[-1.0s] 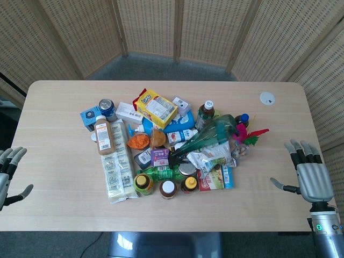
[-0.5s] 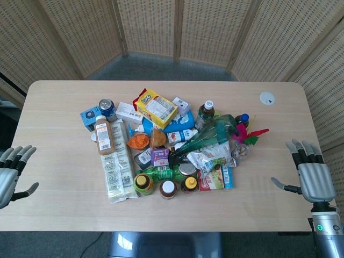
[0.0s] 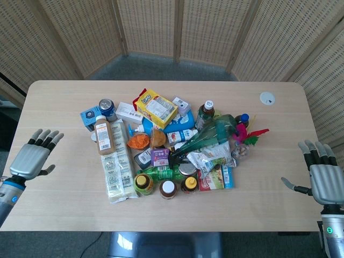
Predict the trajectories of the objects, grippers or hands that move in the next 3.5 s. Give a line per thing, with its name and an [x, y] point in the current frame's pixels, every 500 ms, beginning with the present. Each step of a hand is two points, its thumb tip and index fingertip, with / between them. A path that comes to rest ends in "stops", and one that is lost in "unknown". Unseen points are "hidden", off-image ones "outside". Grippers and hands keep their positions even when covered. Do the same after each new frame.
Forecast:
brown bottle with white label: [104, 135] [104, 135] [111, 135] [113, 134] [114, 134] [111, 133] [103, 126] [96, 121]
left robot hand: [54, 166]/[63, 134] [87, 148]/[97, 121] [108, 146]/[121, 120] [111, 149]/[123, 121] [114, 148]/[120, 126] [115, 145]/[116, 125] [108, 138]/[109, 116] [101, 133]/[104, 110]
right robot hand: [282, 178]/[299, 143] [298, 181]/[320, 146] [304, 183]/[328, 148] [304, 183]/[327, 149] [307, 184]/[332, 150] [304, 184]/[329, 149] [297, 184]/[319, 149] [292, 185]/[313, 150]

